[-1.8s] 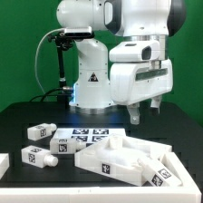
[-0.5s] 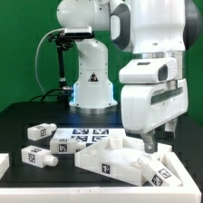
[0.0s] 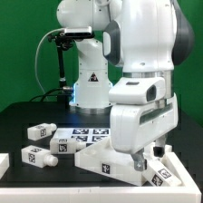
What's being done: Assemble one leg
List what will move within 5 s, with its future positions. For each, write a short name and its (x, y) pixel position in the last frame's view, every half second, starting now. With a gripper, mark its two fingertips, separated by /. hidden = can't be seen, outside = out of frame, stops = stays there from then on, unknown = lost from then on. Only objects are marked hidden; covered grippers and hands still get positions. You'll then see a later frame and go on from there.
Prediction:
white table leg with tags: (160, 173) (160, 173) (160, 173) (152, 150) (146, 134) (143, 128) (139, 122) (142, 120) (147, 123) (150, 130) (150, 137)
gripper: (143, 166)/(158, 155) (145, 178)/(159, 166) (148, 174)/(155, 169) (135, 139)/(142, 136) (138, 132)/(145, 130) (128, 113)/(138, 112) (128, 116)/(139, 114) (130, 116)/(141, 115) (140, 117)/(150, 116) (144, 131)/(154, 129) (142, 136)/(152, 134)

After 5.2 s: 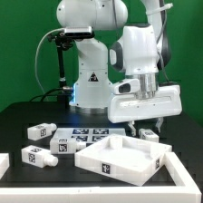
white square tabletop: (124, 158) (124, 158) (124, 158) (124, 158) (124, 158) (124, 158) (118, 160) (117, 164) (119, 166) (123, 169) (128, 171)
gripper: (142, 136)/(152, 134) (120, 121)/(143, 118) (119, 122)/(142, 118) (118, 136)/(137, 131) (118, 139)/(136, 133) (119, 149)/(134, 142) (120, 150)/(129, 145) (122, 149)/(123, 148) (121, 151)/(122, 150) (118, 153)/(119, 153) (117, 156)/(117, 155)

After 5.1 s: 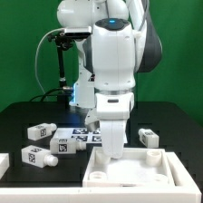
white square tabletop: (129, 171) (130, 171) (132, 172) (134, 173) stops
gripper: (117, 156)/(117, 155) (114, 159)/(114, 158) (117, 159)/(116, 157) (117, 161)/(116, 154) (122, 145)/(131, 133) (131, 142)/(147, 132) (142, 133)/(163, 126) (146, 131)/(167, 125) (148, 135)/(171, 130) (145, 136)/(168, 133) (145, 138)/(168, 134)

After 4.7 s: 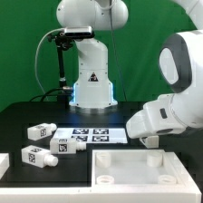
white table leg with tags: (149, 138) (149, 138) (150, 138) (151, 131) (154, 119) (159, 114) (161, 116) (164, 124) (170, 134) (162, 143) (166, 150)
gripper: (145, 137)/(168, 134) (144, 136)/(167, 135) (139, 142)/(161, 140) (147, 142)/(157, 141) (151, 111)/(162, 109) (156, 113)/(168, 110) (159, 107)/(171, 105) (155, 122)/(168, 121) (170, 125)/(183, 123) (149, 134)/(162, 131) (160, 143)/(173, 140)

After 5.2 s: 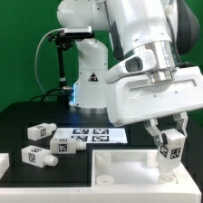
white table leg with tags: (171, 153) (172, 159) (162, 162) (158, 162) (157, 162) (157, 162) (157, 162) (159, 162) (164, 162) (167, 163) (169, 163)
white square tabletop: (134, 173) (134, 172) (128, 171) (125, 171) (125, 171) (125, 171) (125, 171) (127, 171) (132, 171) (134, 173) (134, 173)
gripper: (165, 144)/(178, 141) (166, 151)/(179, 147) (157, 153)/(170, 150) (153, 153)/(166, 150) (144, 155)/(174, 149) (144, 153)/(177, 146) (141, 162)/(173, 152) (151, 159)/(166, 156) (157, 158)/(173, 158) (161, 157)/(173, 160) (160, 152)/(195, 151)

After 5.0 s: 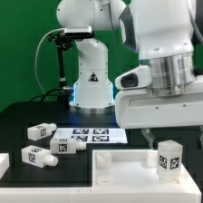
gripper: (160, 152)/(195, 151) (153, 155)/(189, 150) (157, 163)/(183, 153) (163, 160)/(177, 157) (161, 159)/(177, 159) (162, 159)/(175, 161) (153, 153)/(190, 151) (154, 156)/(187, 148) (158, 158)/(179, 150) (162, 155)/(177, 152) (160, 153)/(175, 155)

